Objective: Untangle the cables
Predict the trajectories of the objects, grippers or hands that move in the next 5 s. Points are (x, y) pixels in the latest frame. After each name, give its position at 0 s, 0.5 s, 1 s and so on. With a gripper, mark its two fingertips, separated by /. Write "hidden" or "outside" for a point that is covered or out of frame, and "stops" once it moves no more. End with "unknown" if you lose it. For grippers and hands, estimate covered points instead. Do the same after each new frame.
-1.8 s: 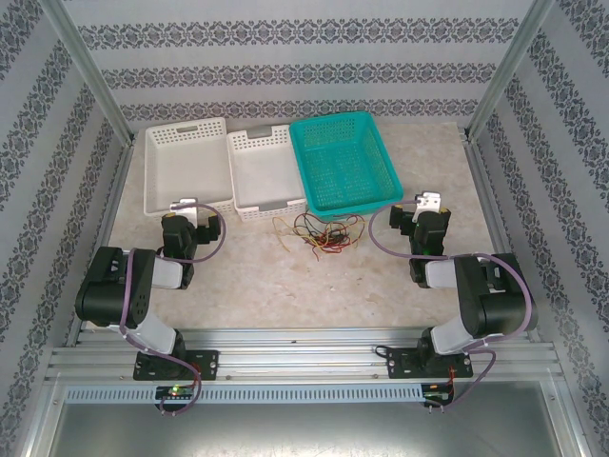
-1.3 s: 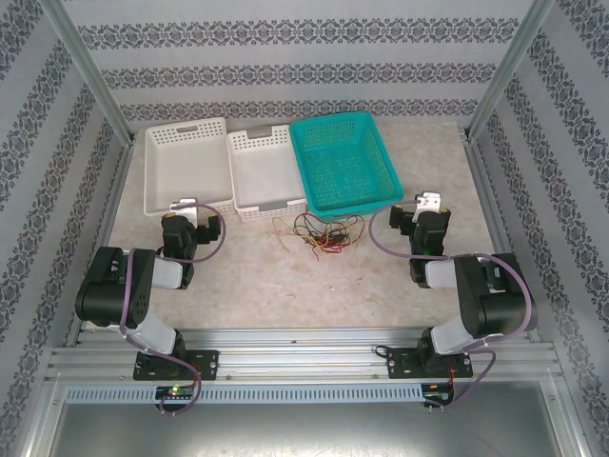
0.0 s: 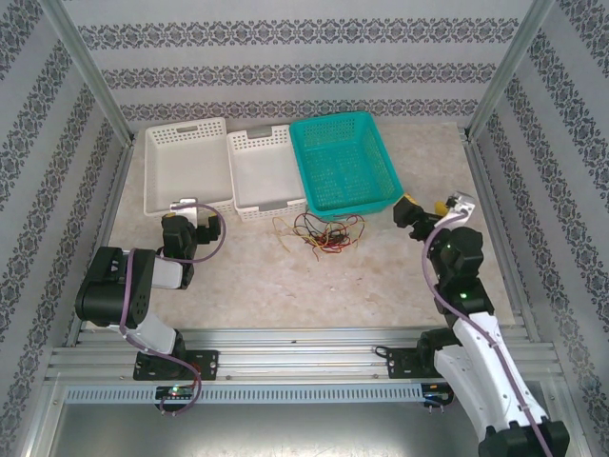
yellow cable: (291, 232) (291, 232) (291, 232) (291, 232) (291, 232) (290, 232) (289, 231) (285, 233) (275, 244) (268, 253) (264, 259)
red cable: (333, 231) (333, 231) (333, 231) (333, 231) (333, 231) (331, 231) (327, 230) (322, 229) (313, 238) (307, 245) (304, 250)
red cable: (331, 243) (331, 243) (331, 243) (331, 243) (331, 243) (330, 243) (327, 243) (323, 245) (316, 257) (311, 267) (310, 271)
red cable: (312, 232) (312, 232) (312, 232) (312, 232) (312, 232) (311, 232) (308, 231) (304, 232) (297, 247) (291, 257) (288, 263)
black cable bundle: (325, 231) (325, 231) (325, 231) (325, 231) (325, 231) (324, 231) (321, 230) (315, 231) (306, 244) (300, 253) (297, 258)
yellow cable: (335, 234) (335, 234) (335, 234) (335, 234) (335, 234) (333, 234) (330, 234) (324, 235) (317, 245) (312, 252) (309, 255)
robot's left gripper: (179, 214)/(211, 214) (179, 214)/(211, 214) (163, 198)/(198, 193) (163, 213)/(186, 196) (199, 250)/(220, 233) (219, 269)/(247, 260) (221, 274)/(253, 268) (225, 279)/(257, 274) (229, 281)/(258, 277) (247, 274)/(271, 271) (245, 280)/(271, 275)
robot's right gripper: (404, 195)/(434, 203) (394, 221)/(419, 232) (369, 239)/(397, 246) (362, 245)/(391, 251) (342, 241)/(369, 245) (330, 236)/(352, 238) (331, 233)/(343, 234) (332, 235)/(332, 235) (320, 247)/(320, 246) (317, 251)/(318, 251) (316, 253)/(316, 253)

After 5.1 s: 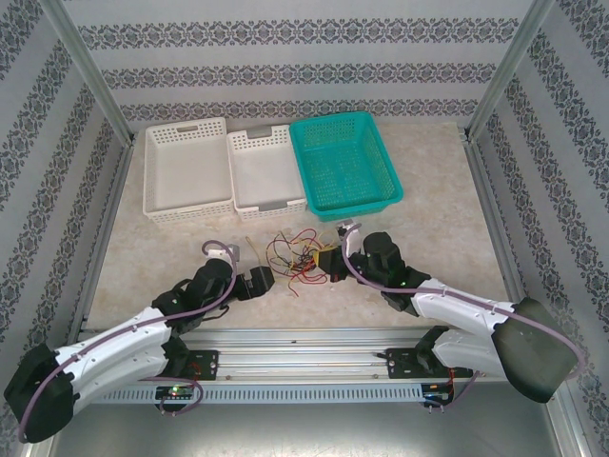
yellow cable: (264, 260) (263, 262) (262, 266) (261, 266) (258, 265) (254, 262) (250, 259) (246, 253) (241, 239) (226, 217) (204, 192)
red cable: (304, 250) (301, 253) (300, 257) (300, 257) (299, 258) (305, 260) (312, 262) (321, 264) (339, 265) (350, 266) (348, 268)
red cable: (309, 272) (307, 276) (307, 280) (307, 280) (307, 282) (314, 283) (321, 284) (329, 285) (340, 287) (348, 288) (346, 291)
red cable: (287, 264) (286, 267) (285, 269) (285, 269) (285, 271) (288, 271) (292, 270) (299, 269) (318, 267) (330, 266) (327, 271)
black cable bundle: (297, 259) (295, 262) (295, 266) (294, 267) (294, 268) (299, 267) (304, 266) (312, 265) (332, 262) (344, 261) (340, 266)
yellow cable: (308, 256) (305, 260) (304, 262) (304, 262) (304, 264) (309, 265) (315, 266) (323, 267) (339, 267) (350, 267) (350, 269)
robot's left gripper: (245, 279)/(271, 273) (246, 268)/(269, 259) (245, 265)/(266, 256) (251, 259)/(265, 253) (254, 255)/(258, 253) (256, 253)/(256, 253) (247, 249)/(248, 249) (237, 237)/(237, 237) (225, 216)/(225, 216) (208, 187)/(208, 187) (200, 161)/(200, 161)
robot's right gripper: (315, 254)/(315, 254) (312, 257)/(313, 257) (312, 261)/(312, 261) (312, 261)/(313, 261) (311, 263)/(311, 263) (310, 264)/(311, 263) (319, 264)/(319, 263) (336, 262)/(337, 262) (356, 262)/(356, 262) (360, 266)/(361, 266) (358, 268)/(358, 268)

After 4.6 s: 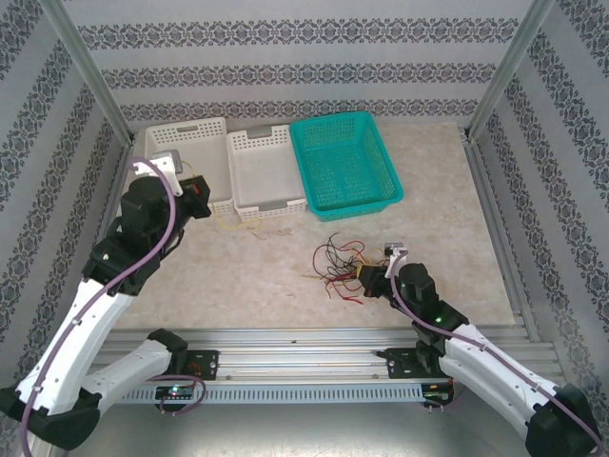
yellow cable: (220, 210) (200, 187) (191, 179) stops
red cable: (350, 266) (347, 269) (345, 274) (341, 278) (336, 274) (327, 267) (316, 265) (310, 271) (308, 276) (305, 282) (304, 284)
red cable: (348, 288) (346, 291) (344, 296) (342, 300) (338, 297) (330, 290) (321, 289) (318, 294) (316, 297) (313, 300) (312, 302)
red cable: (330, 267) (327, 272) (324, 279) (321, 284) (316, 282) (306, 275) (292, 278) (289, 286) (287, 291) (285, 296) (285, 298)
black cable bundle: (344, 262) (339, 267) (336, 272) (332, 276) (327, 274) (317, 268) (304, 270) (300, 278) (298, 283) (295, 288) (294, 290)
yellow cable: (350, 267) (349, 269) (346, 275) (342, 280) (338, 277) (329, 269) (316, 269) (311, 275) (308, 279) (305, 283) (304, 285)
robot's left gripper: (202, 179)/(202, 179) (186, 155)/(186, 155) (165, 140)/(165, 140) (180, 154)/(183, 153) (180, 159)/(204, 151) (216, 189)/(238, 178) (260, 240)/(278, 232) (276, 246)/(292, 244) (282, 257)/(299, 258) (291, 268)/(306, 271) (296, 266)/(300, 267)
robot's right gripper: (359, 266)/(360, 266) (358, 269)/(358, 269) (357, 274)/(358, 274) (352, 279)/(353, 278) (349, 277)/(350, 277) (339, 266)/(340, 266) (327, 264)/(327, 264) (321, 268)/(321, 268) (316, 274)/(317, 274) (312, 277)/(312, 277) (310, 280)/(310, 280)

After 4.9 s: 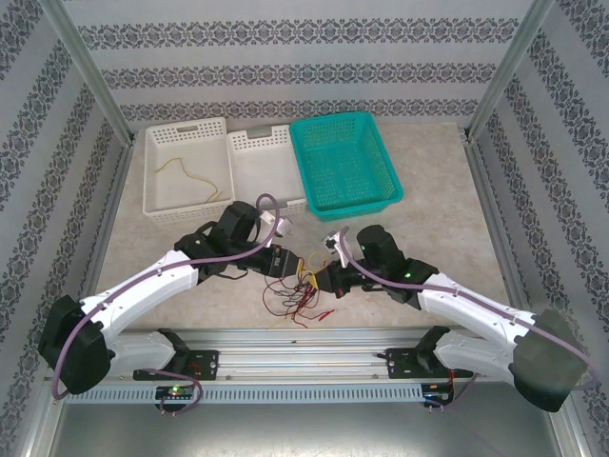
red cable: (304, 285) (301, 283) (294, 261) (254, 242) (229, 229) (245, 216) (291, 186) (338, 159) (354, 162) (353, 173) (347, 173)
red cable: (312, 302) (311, 302) (318, 295) (257, 263) (217, 242) (211, 240) stops
red cable: (285, 298) (285, 298) (293, 283) stops
black cable bundle: (294, 290) (294, 290) (304, 277) (327, 271) (342, 268) (343, 270) stops
yellow cable: (304, 285) (304, 285) (313, 278) (334, 273) (348, 269) (349, 270) stops
robot's left gripper: (295, 265)/(301, 267) (294, 263)/(294, 263) (264, 240)/(265, 240) (222, 215)/(222, 215) (203, 214)/(203, 214) (213, 198)/(213, 198) (252, 163)/(252, 163) (308, 121)/(308, 121) (326, 147)/(326, 147) (332, 161)/(344, 163) (320, 154)/(344, 159)
robot's right gripper: (311, 280)/(311, 279) (310, 279)/(311, 279) (325, 269)/(326, 269) (353, 262)/(353, 262) (362, 263)/(362, 264) (365, 263)/(366, 263) (365, 267)/(366, 267) (364, 265)/(364, 266) (365, 270)/(366, 270) stops

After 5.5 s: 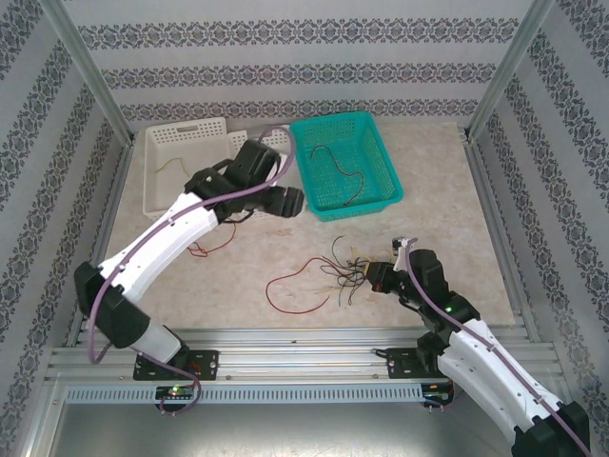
red cable: (211, 240) (211, 240) (211, 240) (211, 240) (213, 240) (223, 236) (221, 239) (246, 222) (272, 205) (298, 189) (319, 186)
robot's left gripper: (268, 192)/(297, 200) (213, 232)/(243, 233) (190, 254)/(218, 246) (192, 256)/(214, 247) (200, 254)/(212, 248) (206, 247)/(208, 246) (204, 250)/(204, 250) (205, 257)/(205, 257) (224, 230)/(224, 230) (270, 187)/(270, 187) (300, 167)/(300, 167)

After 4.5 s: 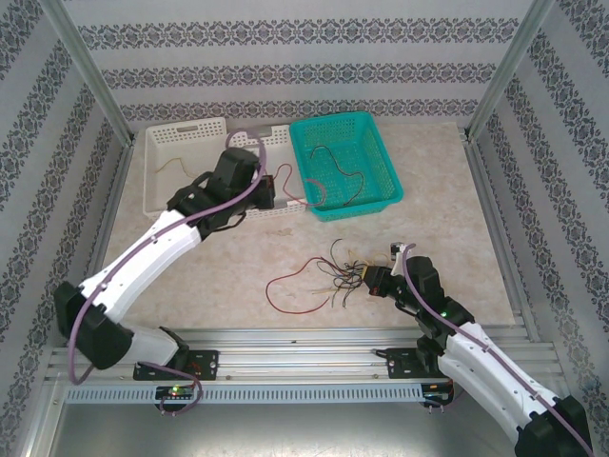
red cable: (298, 189) (319, 186) (339, 184) (355, 184) (349, 191) stops
black cable bundle: (344, 274) (345, 276) (347, 277) (348, 278) (348, 278) (348, 278) (344, 275) (336, 273) (333, 276) (329, 278) (325, 279)
yellow cable: (351, 272) (352, 274) (353, 276) (354, 277) (354, 277) (354, 277) (352, 275) (346, 272) (342, 275) (337, 277) (332, 277)
robot's left gripper: (269, 187)/(269, 187) (300, 167)/(300, 167) (326, 164)/(326, 164) (332, 175)/(332, 175) (331, 175)/(340, 176) (325, 167)/(342, 170) (309, 214)/(330, 220) (319, 242)/(335, 246) (329, 249)/(343, 254) (327, 256)/(339, 265) (326, 251)/(339, 260)
robot's right gripper: (364, 270)/(364, 270) (366, 272)/(366, 272) (367, 275)/(368, 275) (368, 276)/(369, 276) (368, 276)/(369, 276) (368, 276)/(369, 276) (365, 275)/(365, 275) (354, 268)/(354, 268) (351, 271)/(351, 271) (350, 271)/(351, 271) (345, 276)/(346, 276)

